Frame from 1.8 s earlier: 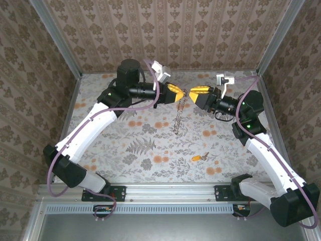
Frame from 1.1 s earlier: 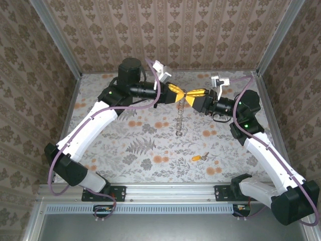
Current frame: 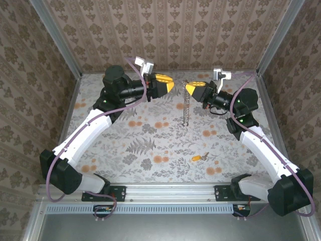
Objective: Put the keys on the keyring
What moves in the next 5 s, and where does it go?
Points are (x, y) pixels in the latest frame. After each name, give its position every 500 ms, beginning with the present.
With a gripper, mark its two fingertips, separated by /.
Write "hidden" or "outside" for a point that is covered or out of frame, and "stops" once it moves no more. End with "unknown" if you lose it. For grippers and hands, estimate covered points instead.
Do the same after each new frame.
metal hoop with keyrings: (186, 103) (185, 103) (183, 103) (180, 103) (181, 102) (185, 105) (177, 111) (174, 109) (172, 107) stops
robot's left gripper: (172, 81)/(174, 84) (179, 83)/(179, 87) (182, 83)/(183, 87) (184, 84)/(185, 87) (186, 85)/(186, 86) (186, 89)/(186, 89) (176, 97)/(177, 97) (168, 103)/(168, 103) (172, 104)/(172, 104) (171, 90)/(171, 90) (171, 91)/(171, 92)
robot's right gripper: (187, 85)/(187, 85) (187, 85)/(187, 85) (187, 85)/(187, 85) (187, 85)/(187, 85) (187, 85)/(187, 85) (189, 88)/(190, 84) (204, 98)/(210, 96) (202, 116)/(209, 119) (196, 103)/(199, 103) (191, 93)/(192, 90) (180, 95)/(181, 92)

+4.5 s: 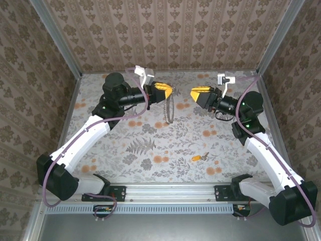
metal hoop with keyrings: (170, 105) (170, 107) (169, 109) (170, 107) (173, 111) (175, 102) (176, 100) (177, 98) stops
robot's left gripper: (171, 90)/(171, 90) (171, 92)/(171, 92) (171, 94)/(171, 94) (172, 94)/(172, 94) (172, 92)/(173, 95) (165, 83)/(167, 86) (173, 86)/(173, 88) (174, 86)/(174, 88) (174, 86)/(174, 89) (175, 84)/(175, 86) (176, 83)/(176, 85)
robot's right gripper: (191, 93)/(192, 90) (180, 95)/(180, 93) (177, 94)/(177, 92) (174, 93)/(175, 92) (174, 93)/(174, 93) (179, 84)/(179, 84) (182, 78)/(182, 77) stops

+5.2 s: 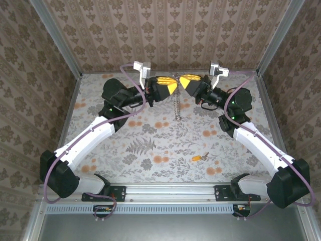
metal hoop with keyrings: (177, 97) (176, 99) (175, 100) (175, 103) (177, 111) (179, 119) (180, 116) (181, 114) (181, 112) (180, 112) (178, 112)
robot's left gripper: (176, 83)/(176, 85) (176, 82)/(177, 86) (177, 82)/(177, 85) (176, 89)/(176, 92) (171, 96)/(171, 100) (171, 100)/(171, 104) (172, 96)/(172, 101) (173, 92)/(173, 96) (174, 90)/(173, 95) (177, 93)/(177, 98) (178, 93)/(177, 98)
robot's right gripper: (181, 78)/(181, 78) (181, 78)/(181, 78) (180, 79)/(180, 79) (179, 86)/(179, 86) (180, 95)/(180, 95) (180, 100)/(180, 99) (181, 98)/(181, 98) (183, 95)/(183, 95) (183, 93)/(183, 93) stops

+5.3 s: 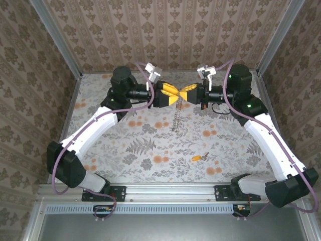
metal hoop with keyrings: (178, 111) (179, 111) (181, 109) (179, 104) (178, 103) (176, 99) (177, 93) (173, 95) (175, 94) (178, 96) (182, 98)
robot's left gripper: (178, 94)/(177, 99) (180, 95)/(179, 95) (181, 93)/(181, 93) (180, 89)/(180, 89) (179, 87)/(179, 87) (177, 84)/(177, 84) (175, 79)/(175, 79) (174, 77)/(174, 77) (176, 78)/(176, 78) (176, 77)/(176, 77) (176, 79)/(177, 82)
robot's right gripper: (181, 93)/(181, 93) (181, 93)/(181, 93) (194, 83)/(197, 80) (197, 85)/(198, 84) (190, 90)/(191, 89) (186, 88)/(186, 86) (187, 79)/(188, 78) (182, 79)/(183, 78) (180, 78)/(180, 77) (180, 77)/(180, 77) (182, 81)/(182, 80)

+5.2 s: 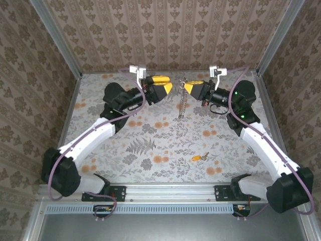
metal hoop with keyrings: (183, 98) (180, 108) (177, 117) (175, 118) (174, 117) (174, 103) (175, 93) (176, 90) (176, 89) (179, 85) (180, 87)
robot's left gripper: (169, 80)/(172, 85) (171, 90)/(172, 99) (161, 88)/(166, 95) (149, 98)/(157, 103) (142, 104)/(151, 108) (143, 95)/(153, 98) (152, 72)/(158, 74) (157, 63)/(159, 65) (168, 66)/(168, 67) (178, 69)/(178, 71) (181, 71)/(181, 72)
robot's right gripper: (185, 85)/(185, 85) (184, 96)/(184, 95) (182, 98)/(182, 98) (180, 102)/(180, 102) (180, 106)/(180, 106) (182, 90)/(182, 90) (186, 67)/(186, 67) (185, 66)/(185, 65) (187, 66)/(187, 66) (186, 68)/(186, 68) (186, 69)/(186, 68)

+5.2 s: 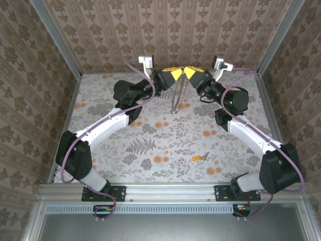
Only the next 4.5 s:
metal hoop with keyrings: (179, 90) (182, 98) (177, 105) (176, 108) (177, 108) (179, 108) (183, 103) (184, 100) (185, 96) (188, 96)
robot's left gripper: (181, 71)/(181, 71) (185, 81)/(185, 81) (182, 89)/(182, 89) (181, 92)/(181, 92) (181, 92)/(181, 92) (174, 84)/(176, 89) (176, 84)/(177, 86) (182, 83)/(182, 85) (184, 79)/(185, 81) (187, 80)/(187, 81)
robot's right gripper: (186, 69)/(186, 68) (193, 70)/(194, 68) (189, 83)/(190, 81) (184, 89)/(185, 87) (183, 91)/(183, 90) (184, 90)/(184, 90) (188, 83)/(188, 82) (190, 79)/(190, 79) (191, 78)/(191, 77) (192, 74)/(192, 74)

